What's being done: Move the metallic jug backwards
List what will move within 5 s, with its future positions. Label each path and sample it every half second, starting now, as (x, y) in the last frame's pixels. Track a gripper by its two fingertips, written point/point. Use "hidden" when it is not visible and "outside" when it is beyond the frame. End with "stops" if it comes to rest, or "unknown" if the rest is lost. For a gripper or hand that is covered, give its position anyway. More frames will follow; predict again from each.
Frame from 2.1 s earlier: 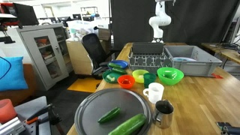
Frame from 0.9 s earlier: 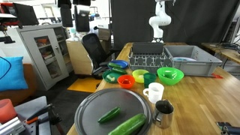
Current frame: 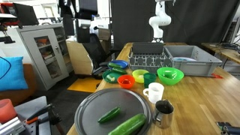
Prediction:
black robot gripper: (69, 35)/(83, 42) (87, 48)/(107, 54) (101, 65)/(125, 77) (101, 64)/(125, 75) (106, 70)/(129, 82) (115, 80)/(137, 95) (124, 89)/(145, 106) (130, 94)/(150, 112) (134, 98)/(155, 115) (141, 111)/(160, 129) (145, 114)/(165, 130)

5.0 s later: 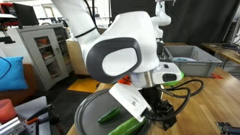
metallic jug: (164, 114) (164, 114) (166, 116) (169, 110) (174, 95) (178, 82) (180, 75) (187, 79) (185, 88) (185, 89) (185, 90)
black robot gripper: (145, 114)/(165, 130) (149, 114)/(163, 127) (156, 116)/(160, 120) (160, 113)/(163, 116) (166, 99)/(169, 102) (170, 86)/(173, 88) (175, 78)/(177, 80) (182, 80)/(185, 82) (181, 88)/(184, 90) (181, 89)/(185, 90) (177, 86)/(192, 88)

